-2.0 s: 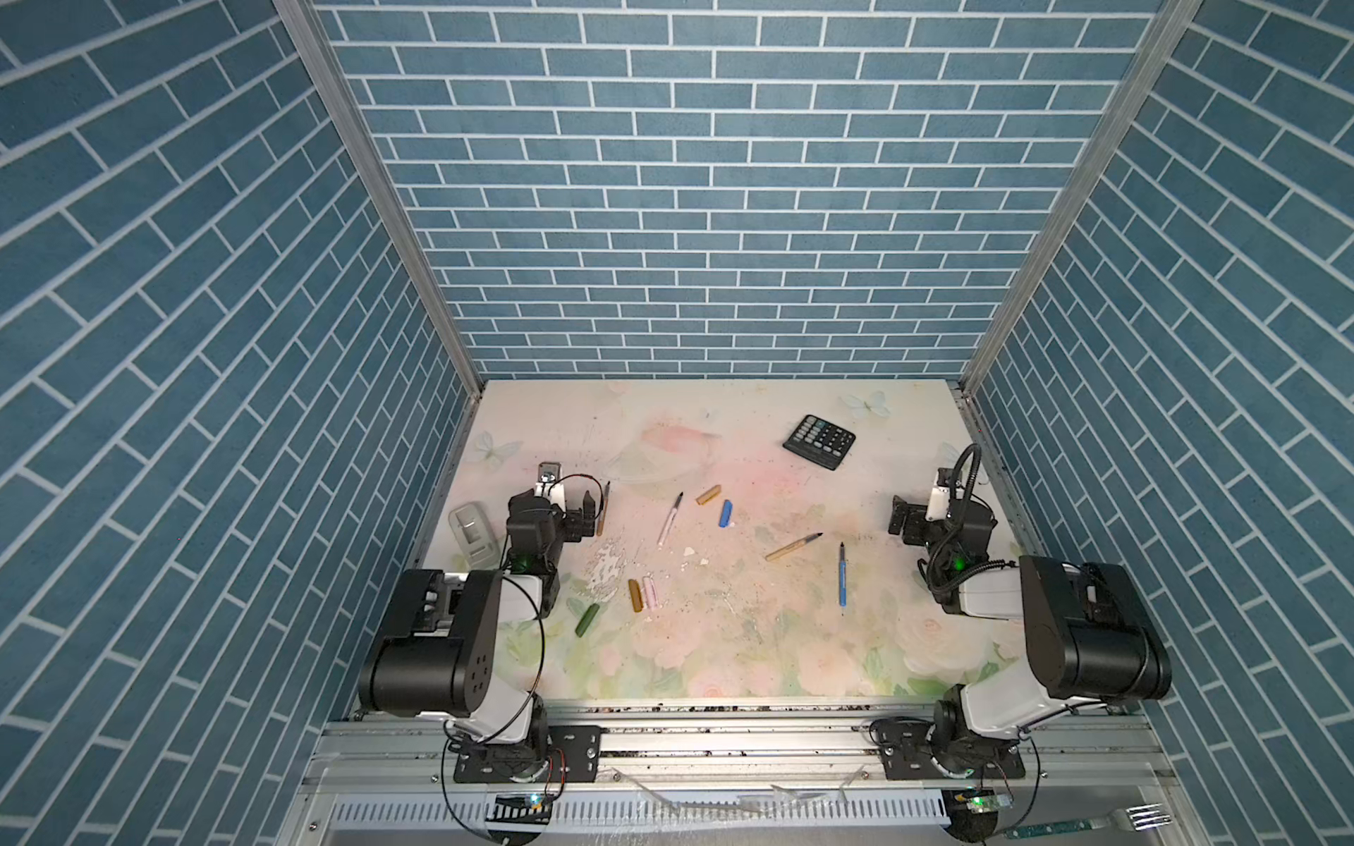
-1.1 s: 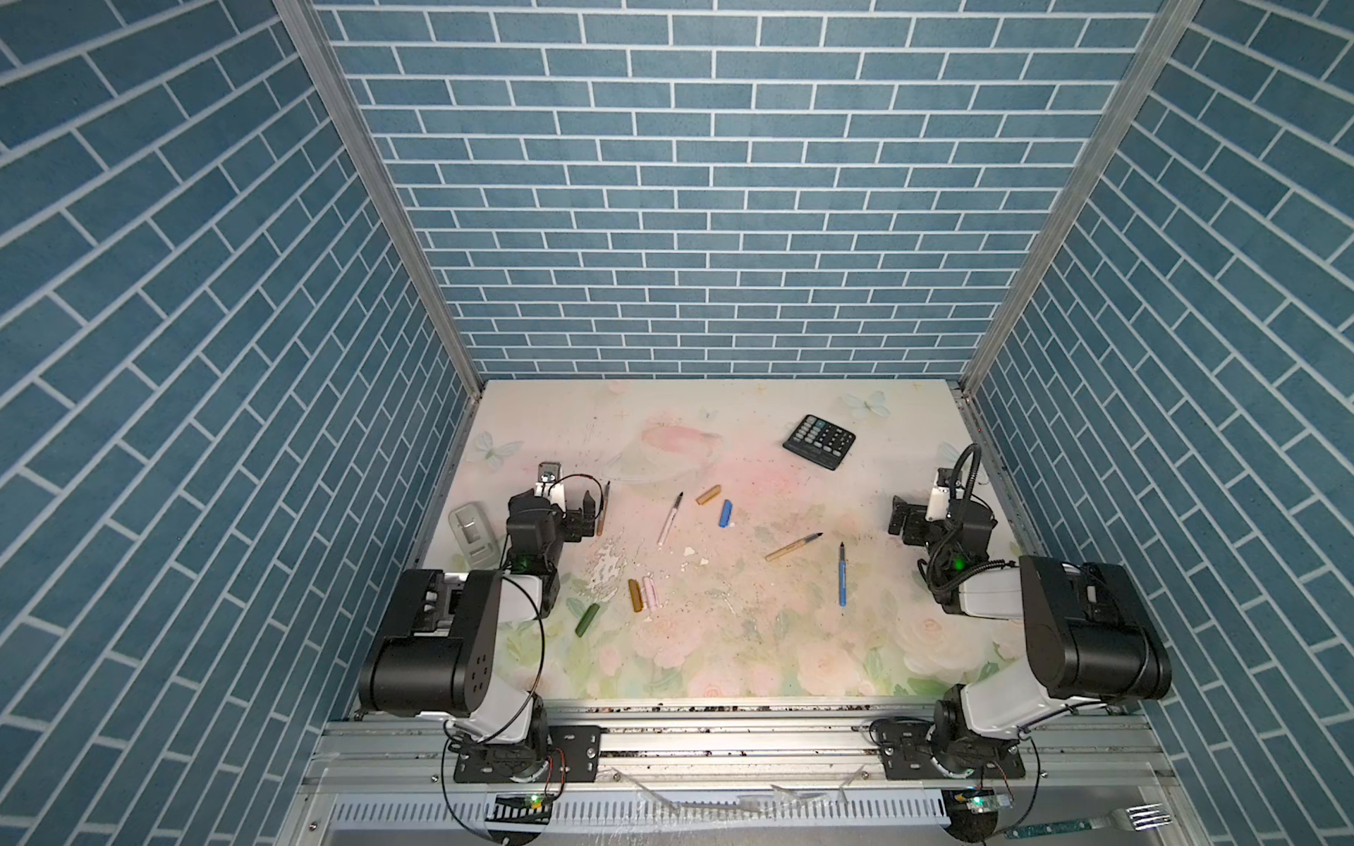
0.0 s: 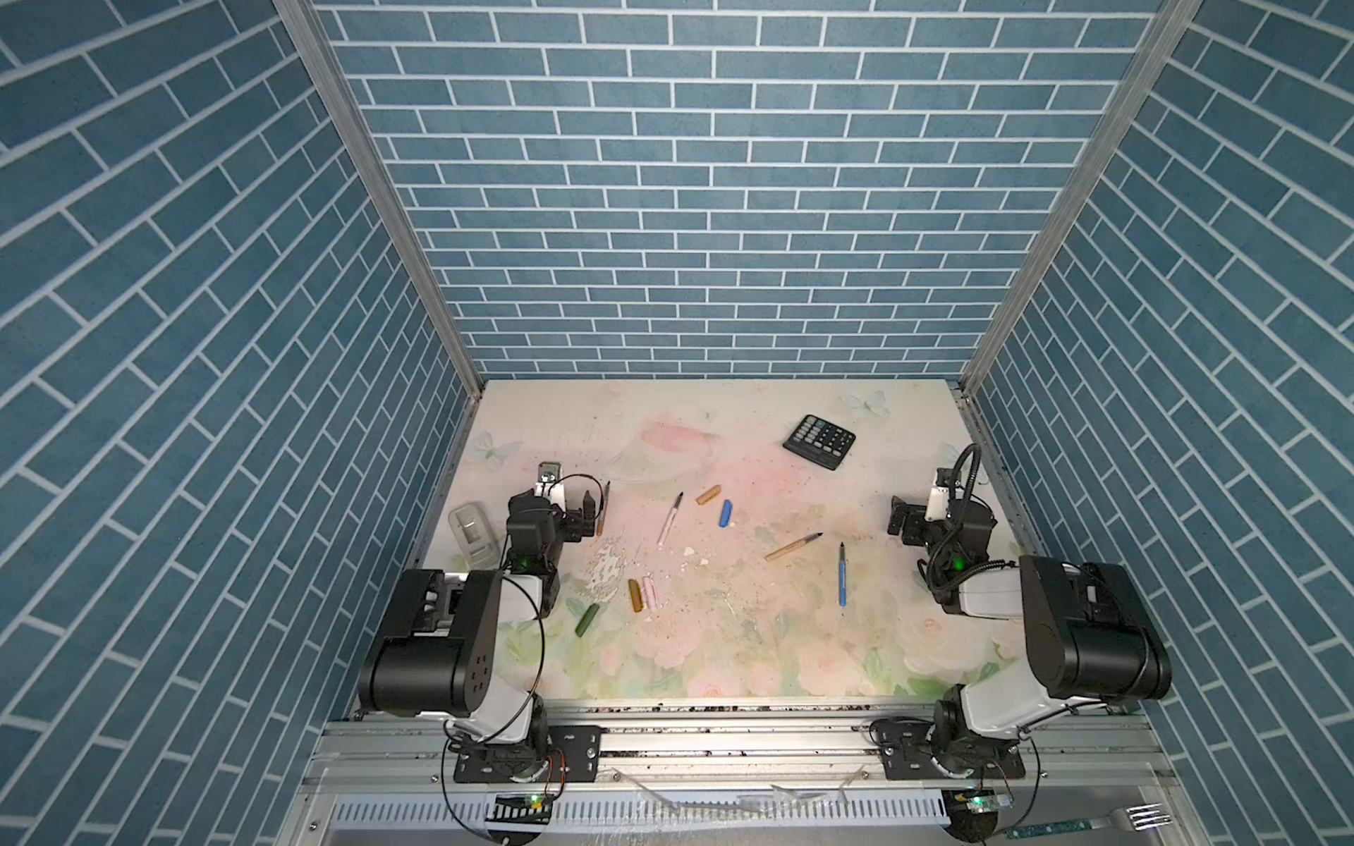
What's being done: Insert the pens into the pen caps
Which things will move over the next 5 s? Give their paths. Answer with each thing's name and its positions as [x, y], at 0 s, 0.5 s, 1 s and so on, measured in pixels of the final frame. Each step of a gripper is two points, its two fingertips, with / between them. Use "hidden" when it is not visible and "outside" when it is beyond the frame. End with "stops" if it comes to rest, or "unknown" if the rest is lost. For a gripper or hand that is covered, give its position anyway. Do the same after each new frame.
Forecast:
robot's left gripper: [536, 492]/[587, 494] [536, 492]/[587, 494] [536, 492]/[587, 494] [509, 423]/[568, 421] [505, 469]/[560, 448] [541, 507]/[586, 485] [569, 545]/[605, 529] [585, 560]/[621, 548] [588, 568]/[624, 559] [588, 502]/[610, 502] [592, 520]/[606, 521]
robot's right gripper: [895, 499]/[944, 504] [895, 499]/[944, 504] [897, 499]/[946, 504] [931, 447]/[987, 461] [938, 461]/[955, 471] [908, 527]/[910, 528] [861, 532]/[865, 533] [852, 527]/[857, 528] [847, 527]/[854, 528] [847, 534]/[852, 536] [848, 543]/[852, 544]

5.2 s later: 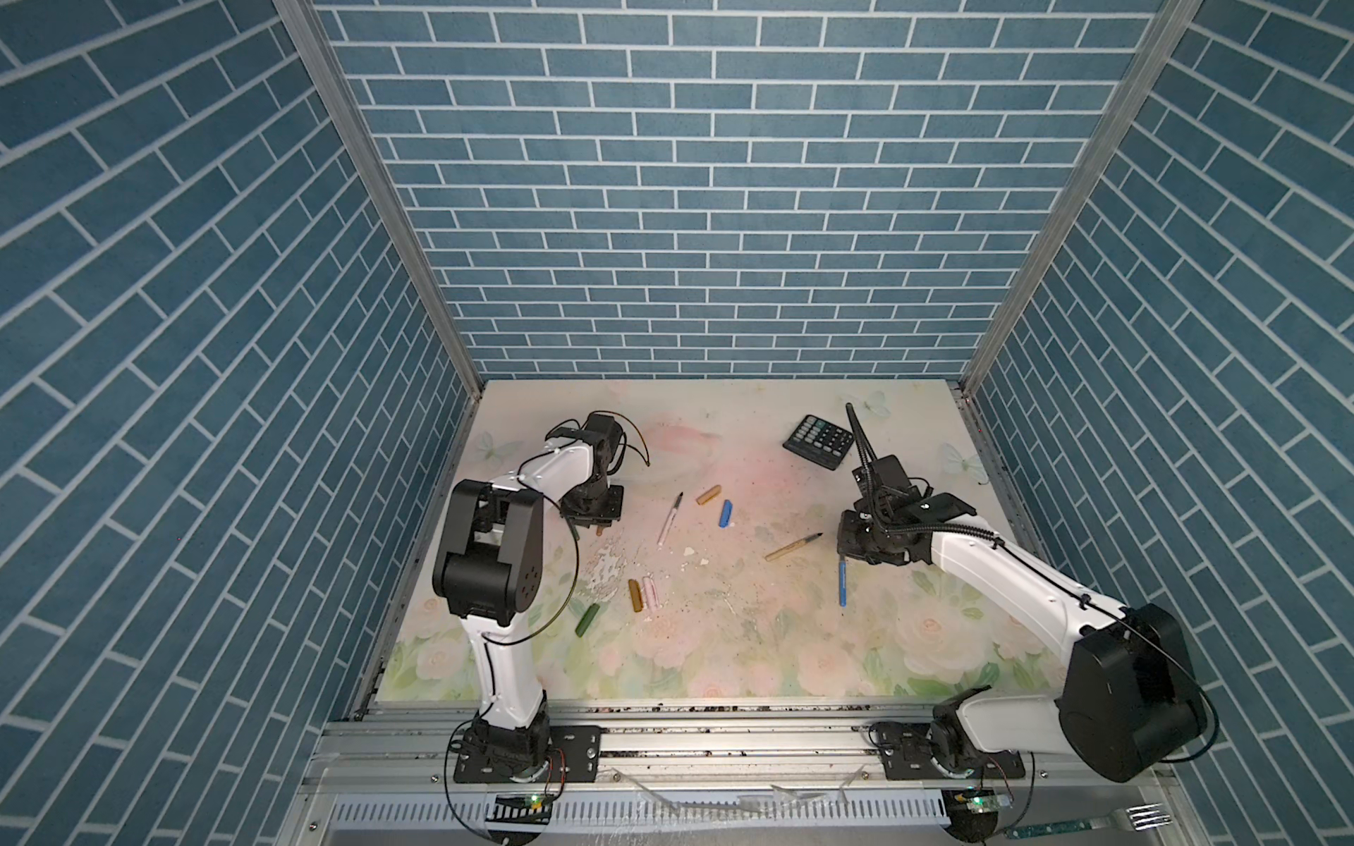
tan pen with dark tip: [603, 508] [603, 508] [603, 508] [603, 508] hidden hidden [713, 491] stops
robot's left gripper: [591, 525]/[604, 526] [596, 522]/[607, 522] [597, 524]/[605, 524] [600, 524]/[605, 524] [624, 500]/[629, 500] [697, 504]/[701, 506] [717, 504]/[720, 506] stops
robot's right gripper: [845, 544]/[849, 545] [845, 544]/[848, 545] [847, 541]/[848, 541] [846, 541]/[847, 541] [836, 526]/[841, 527] [782, 500]/[795, 502] [726, 462]/[742, 462] [721, 465]/[731, 466] stops

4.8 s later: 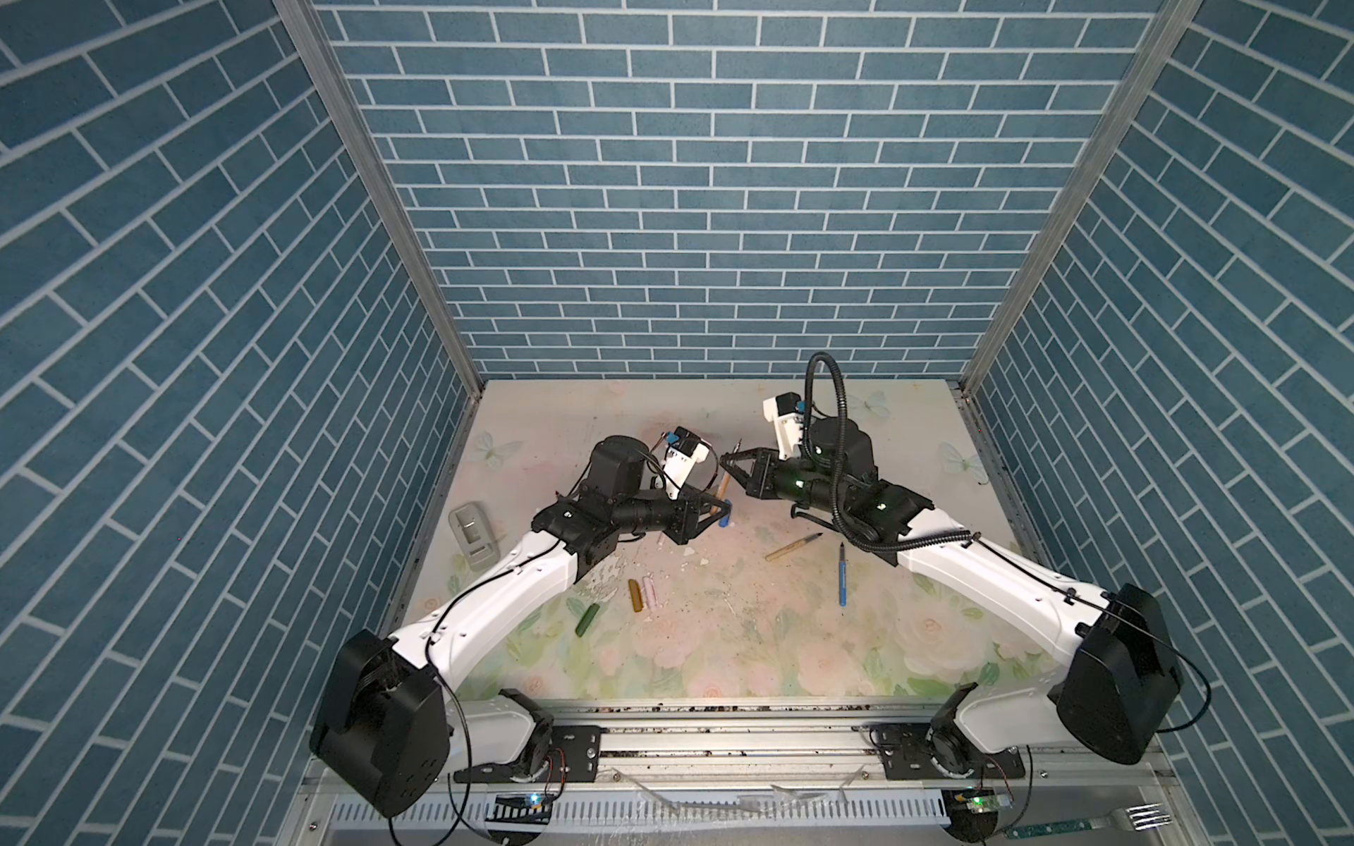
tan pen with dark tip: [719, 491] [719, 489] [677, 440] [565, 428] [508, 434] [508, 434] [510, 434] [513, 434] [520, 432] [603, 425] [662, 442]
robot's left gripper: [721, 504]/[729, 509] [722, 504]/[725, 506] [674, 472]/[678, 474] [565, 458]/[571, 457] [520, 462]/[526, 460] [522, 463]/[528, 461] [525, 463]/[530, 461] [526, 463]/[532, 461] [533, 462]/[538, 460] [612, 457]/[617, 457] [665, 476]/[670, 477]
robot's right gripper: [721, 461]/[724, 461] [721, 463]/[724, 463] [740, 464]/[746, 466] [660, 554]/[663, 554] [624, 581]/[633, 578] [633, 591]/[642, 587] [632, 593]/[642, 589] [631, 591]/[640, 587] [652, 571]/[661, 567] [737, 579]/[746, 577] [729, 580]/[744, 577]

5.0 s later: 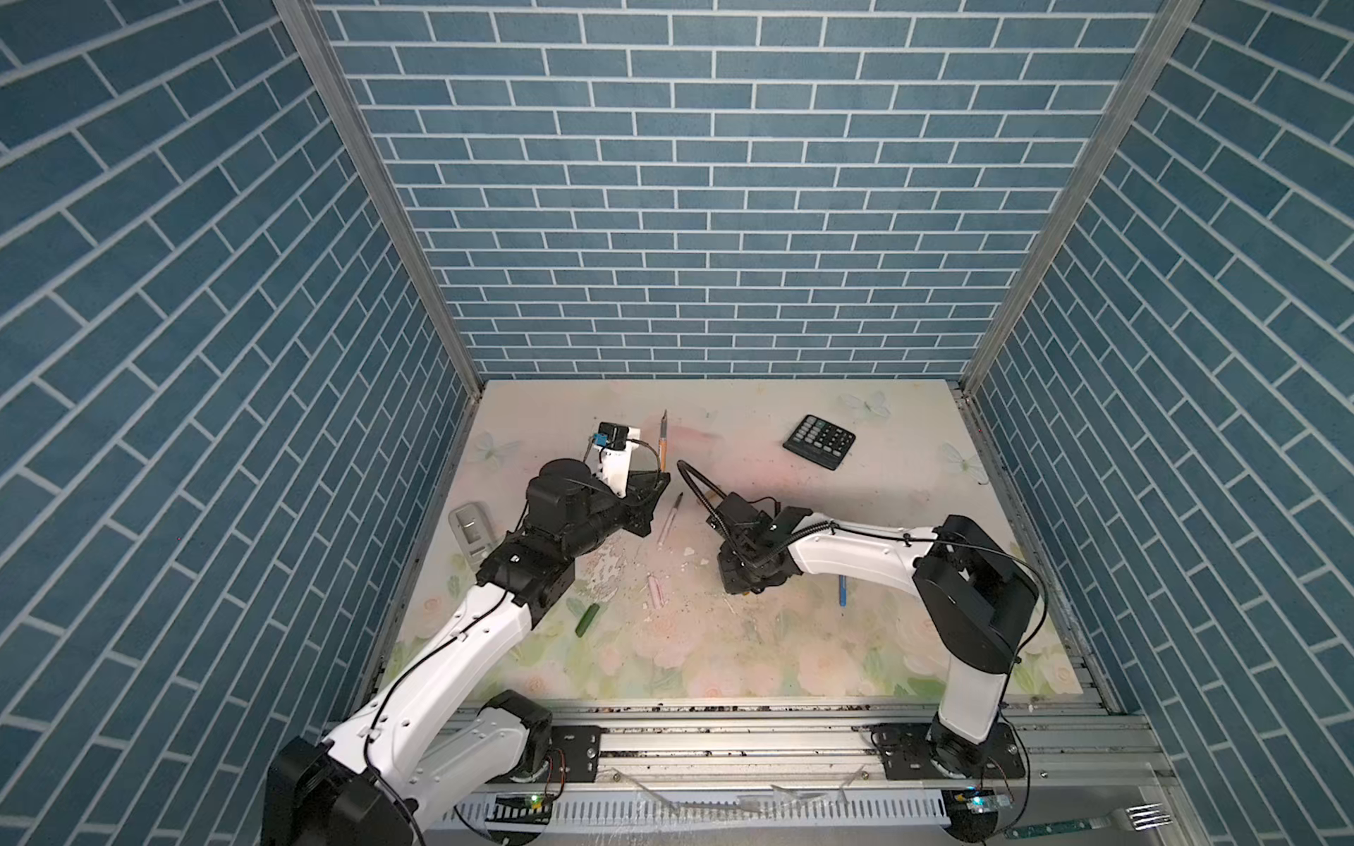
tan pen with dark tip: [662, 442] [666, 444] [669, 446] [671, 446] [673, 446] [673, 446] [677, 448] [704, 464] [743, 499] stops
orange-brown pen cap: hidden [738, 580] [738, 580] [738, 580] [738, 580] [738, 580] [741, 565] [763, 498] [781, 448] stops
robot's left gripper: [665, 476]/[670, 477] [668, 477]/[672, 479] [672, 479]/[676, 481] [672, 479]/[677, 481] [673, 480]/[677, 482] [673, 480]/[677, 482] [673, 479]/[677, 481] [707, 497]/[710, 499] [740, 533]/[743, 537] stops
robot's right gripper: [729, 580]/[744, 577] [729, 576]/[747, 572] [739, 573]/[747, 572] [741, 576]/[749, 575] [735, 577]/[743, 576] [729, 582]/[737, 580] [735, 573]/[740, 573] [763, 485]/[768, 484] [779, 440]/[783, 439] stops

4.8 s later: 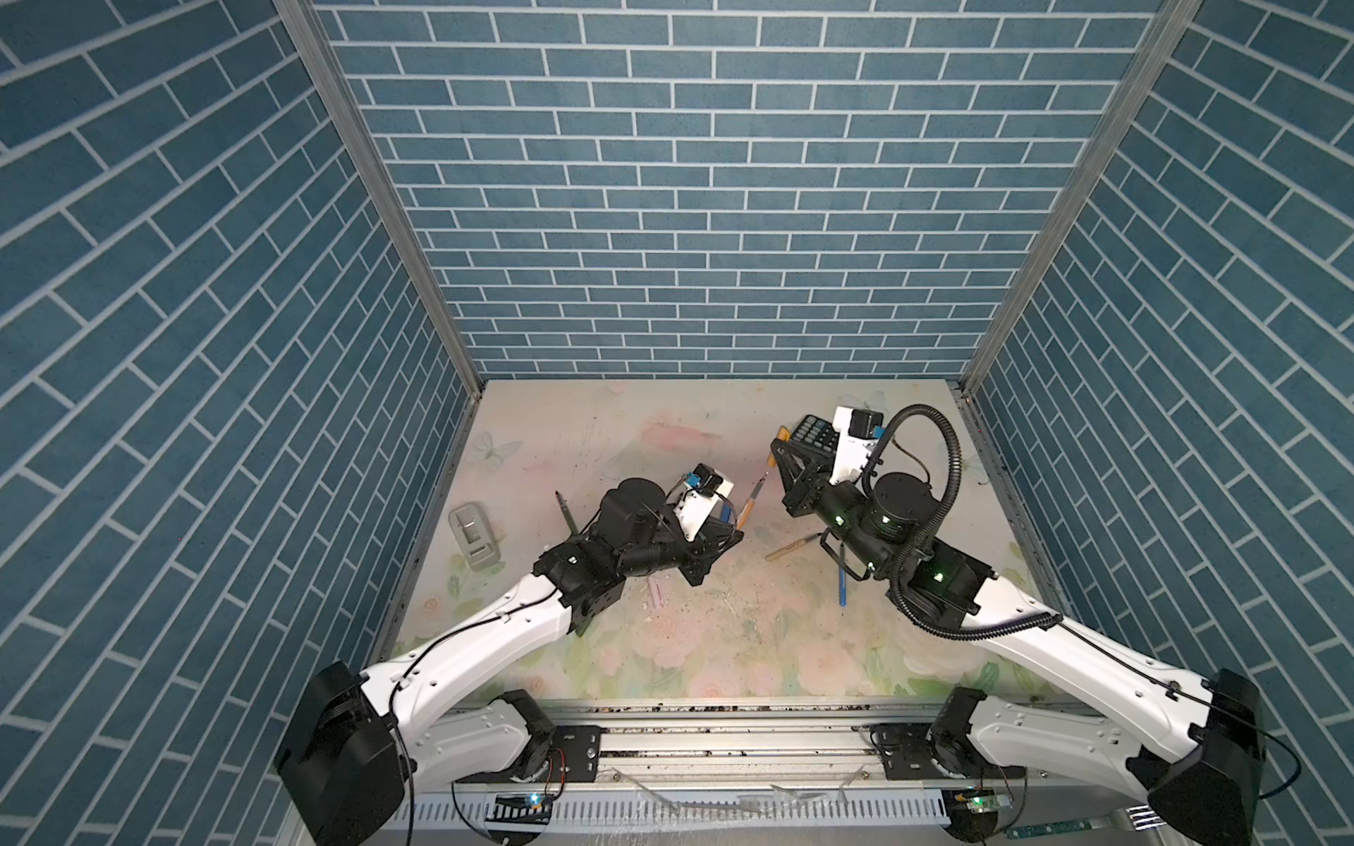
tan pen with dark tip: [751, 501] [750, 499] [750, 497] [749, 495] [744, 491] [739, 487] [739, 473] [741, 457] stops
orange-brown pen cap: [779, 444] [774, 448] [770, 453] [766, 457] [757, 458] [749, 459] [748, 447] [749, 431] stops
robot's left gripper: [739, 533]/[743, 537] [739, 532]/[742, 536] [738, 531]/[742, 535] [737, 530]/[740, 534] [736, 530]/[740, 534] [730, 523]/[734, 526] [741, 488]/[745, 491] [735, 488]/[739, 491] [735, 488]/[738, 491] [733, 491]/[736, 494] [737, 466]/[741, 469]
robot's right gripper: [774, 443]/[779, 442] [772, 446]/[776, 446] [766, 455]/[770, 455] [762, 456]/[766, 456] [759, 464]/[762, 464] [741, 466]/[745, 466] [737, 461]/[751, 459] [747, 456]/[769, 448] [743, 417]/[759, 413] [737, 425]/[741, 423] [744, 404]/[748, 402]

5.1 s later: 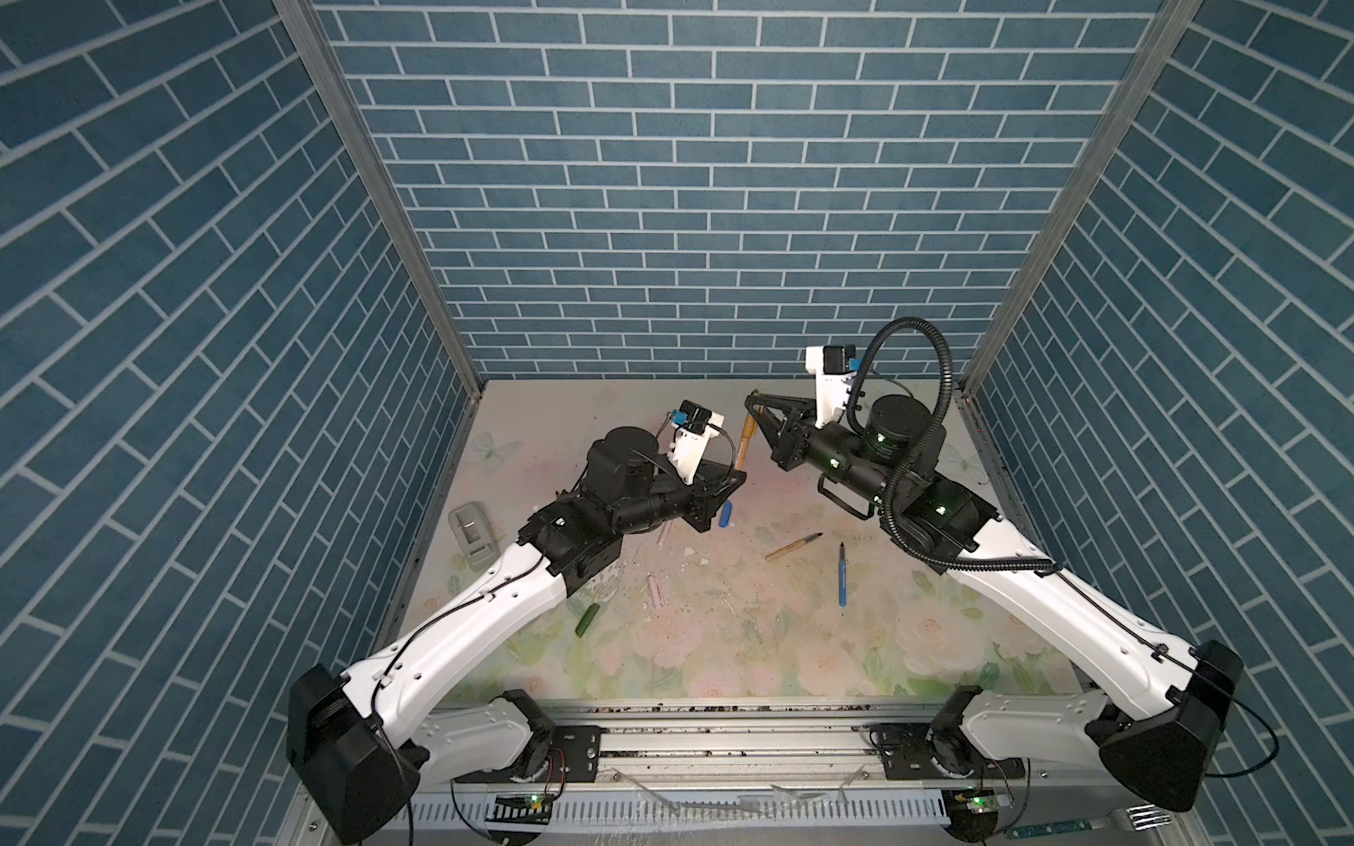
tan pen with dark tip: [743, 446] [747, 446] [727, 421] [717, 420] [714, 426] [715, 423] [723, 418] [749, 466] [754, 486] [760, 484] hidden
orange-brown pen cap: [747, 429] [753, 427] [732, 396] [720, 396] [715, 404] [718, 402] [726, 397] [750, 441] hidden hidden hidden
robot's left gripper: [738, 469]/[742, 471] [739, 468]/[743, 471] [737, 458]/[740, 461] [720, 453]/[723, 455] [717, 457]/[721, 460] [717, 457]/[720, 460] [706, 448]/[727, 465] [630, 434]/[674, 443] stops
robot's right gripper: [745, 407]/[749, 406] [751, 411]/[754, 411] [741, 411]/[749, 409] [730, 453]/[744, 448] [717, 448]/[730, 443] [706, 439]/[715, 435] [708, 437]/[712, 435] [753, 457]/[757, 457] [740, 489]/[749, 489] [742, 489]/[759, 487] [745, 478]/[766, 475]

